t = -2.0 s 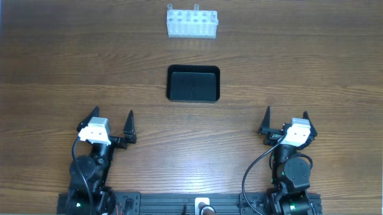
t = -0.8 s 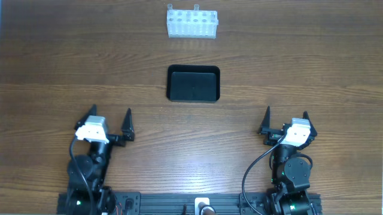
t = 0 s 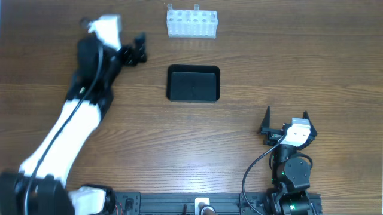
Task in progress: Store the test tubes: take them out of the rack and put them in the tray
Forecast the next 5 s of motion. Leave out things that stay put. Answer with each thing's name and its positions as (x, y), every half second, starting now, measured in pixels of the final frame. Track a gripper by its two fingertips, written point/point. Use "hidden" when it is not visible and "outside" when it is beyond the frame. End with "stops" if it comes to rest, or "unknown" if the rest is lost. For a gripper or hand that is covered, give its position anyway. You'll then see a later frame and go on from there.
clear test tube: (171, 16) hidden hidden hidden hidden hidden hidden hidden hidden hidden (175, 67)
left gripper: (84, 21)/(143, 33) (131, 5)/(173, 4) (138, 3)/(177, 2) (147, 2)/(179, 0) (157, 3)/(177, 2) (164, 4)/(175, 4) (166, 4)/(174, 4) (167, 4)/(174, 4) (167, 4)/(174, 4) outside (172, 58)/(178, 59)

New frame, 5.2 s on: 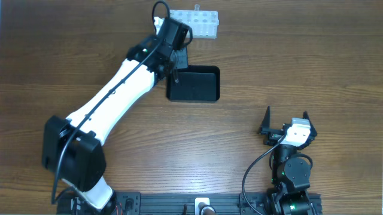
clear test tube: (175, 67) (175, 75) (175, 81) (175, 85) stops
left gripper: (172, 58)/(178, 59) (172, 64)/(179, 65) (172, 69)/(181, 70) (171, 59)/(186, 59) (170, 27)/(197, 28) (171, 8)/(203, 9) (176, 9)/(201, 10) (181, 10)/(197, 11) (185, 12)/(193, 12) stops

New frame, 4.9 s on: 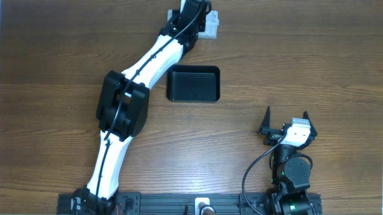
clear test tube: hidden hidden hidden (183, 72) (182, 78) (181, 82) (182, 85) stops
left gripper: (186, 11)/(192, 12) outside outside (180, 62)/(187, 63) (180, 66)/(187, 67) (180, 69)/(186, 70) (178, 69)/(188, 71) (178, 60)/(190, 62) (55, 16)/(133, 6) (71, 82)/(111, 82) (86, 97)/(123, 101)

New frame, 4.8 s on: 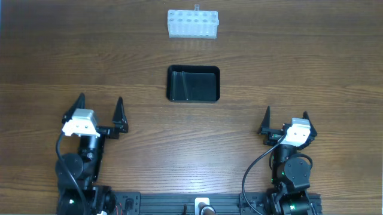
left gripper: (83, 93)/(120, 97) (92, 102)/(127, 106) (93, 106)/(127, 109) stops
right gripper: (269, 106)/(305, 111) (269, 106)/(305, 111) (269, 106)/(305, 111) (269, 106)/(305, 111) (269, 106)/(305, 111) (270, 103)/(306, 109) (239, 81)/(277, 82) (199, 53)/(241, 50) (180, 27)/(221, 24) (170, 7)/(208, 5) (177, 6)/(208, 5)

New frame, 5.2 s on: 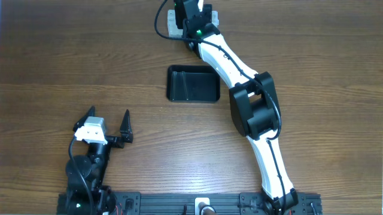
clear test tube: hidden hidden hidden hidden hidden hidden (200, 81) (198, 79) (195, 79) (192, 82) (190, 84)
right gripper: (180, 6)/(208, 5) (186, 6)/(203, 6) (193, 7)/(200, 7) outside outside outside (205, 44)/(213, 43) (195, 68)/(203, 67) (192, 62)/(204, 61) (189, 54)/(208, 53) (185, 46)/(212, 44)

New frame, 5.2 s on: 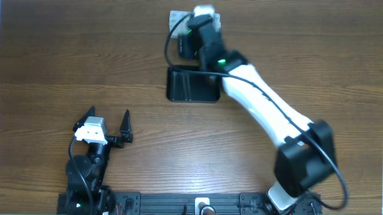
clear test tube: hidden hidden hidden hidden hidden hidden hidden hidden (218, 55) (212, 68) (205, 82)
right gripper: (184, 43)/(214, 41) (191, 27)/(226, 24) (198, 14)/(235, 11) (204, 14)/(231, 13) (211, 18)/(223, 18) (214, 20)/(221, 19) (215, 20)/(221, 19) (220, 8)/(227, 8) (219, 25)/(227, 24) (210, 56)/(218, 55) (203, 71)/(211, 70)

